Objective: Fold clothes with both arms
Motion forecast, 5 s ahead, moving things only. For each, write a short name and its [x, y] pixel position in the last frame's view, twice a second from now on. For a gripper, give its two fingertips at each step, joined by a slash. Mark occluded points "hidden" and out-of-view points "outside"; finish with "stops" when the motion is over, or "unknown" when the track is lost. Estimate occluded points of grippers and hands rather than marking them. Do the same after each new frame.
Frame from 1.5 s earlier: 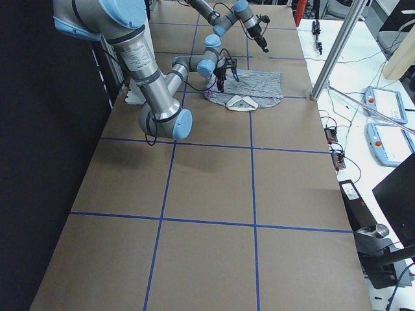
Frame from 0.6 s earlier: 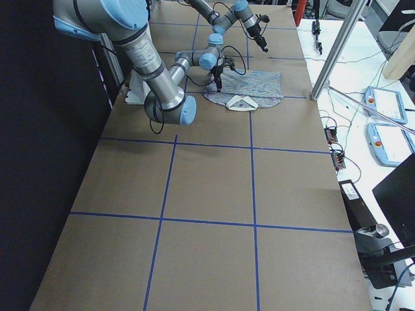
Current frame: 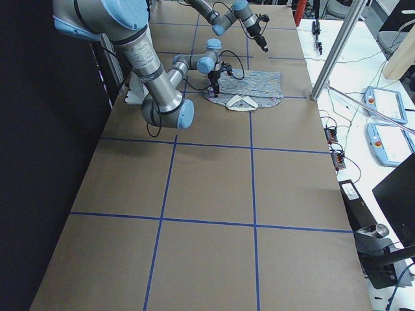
robot's right gripper: [213, 89]/[216, 97] [211, 99]/[216, 108] [213, 107]/[218, 115] [212, 105]/[217, 113] [221, 89]/[225, 98] [225, 89]/[230, 98] [227, 94]/[232, 102] [232, 102]/[238, 110] [235, 108]/[242, 117] [225, 91]/[225, 102] [211, 92]/[205, 101]

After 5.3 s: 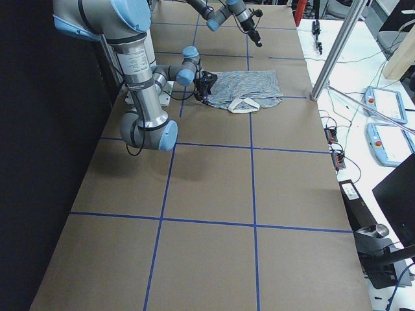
robot's left gripper: [258, 47]/[261, 48] [258, 47]/[261, 48] [258, 48]/[261, 48] [257, 46]/[259, 47] [228, 57]/[231, 57] [206, 68]/[210, 70] [202, 72]/[205, 74] [201, 74]/[204, 76] [201, 75]/[204, 77] [202, 75]/[202, 75] [202, 62]/[202, 62]
robot's right gripper: [210, 95]/[204, 104] [211, 99]/[205, 106] [209, 103]/[207, 105] [209, 100]/[209, 101] [208, 99]/[207, 99] [207, 99]/[207, 100] [207, 100]/[207, 100] [207, 100]/[206, 101] [206, 100]/[206, 101] [206, 100]/[206, 100] [201, 92]/[200, 93]

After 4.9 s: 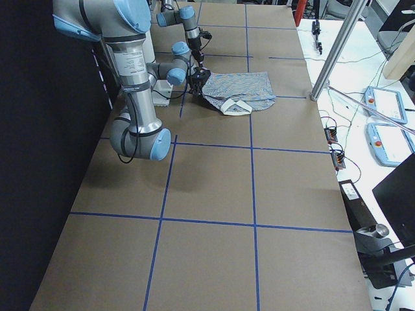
striped polo shirt: [236, 91] [240, 91] [243, 91] [247, 91] [249, 92] stops
robot's left gripper: [201, 68]/[201, 68] [217, 54]/[217, 54] [235, 57]/[235, 57] [248, 61]/[248, 62] [265, 63]/[266, 64] [264, 56]/[268, 58] [262, 45]/[263, 47] [265, 18]/[264, 21] [260, 2]/[258, 6] outside outside
robot's right gripper: [202, 95]/[201, 96] [214, 89]/[214, 89] [238, 88]/[238, 88] [254, 92]/[254, 93] [272, 95]/[270, 100] [280, 93]/[277, 104] [290, 108]/[289, 121] [299, 129]/[301, 146] [293, 153]/[298, 171] [282, 172]/[289, 192] [272, 175]/[278, 197]

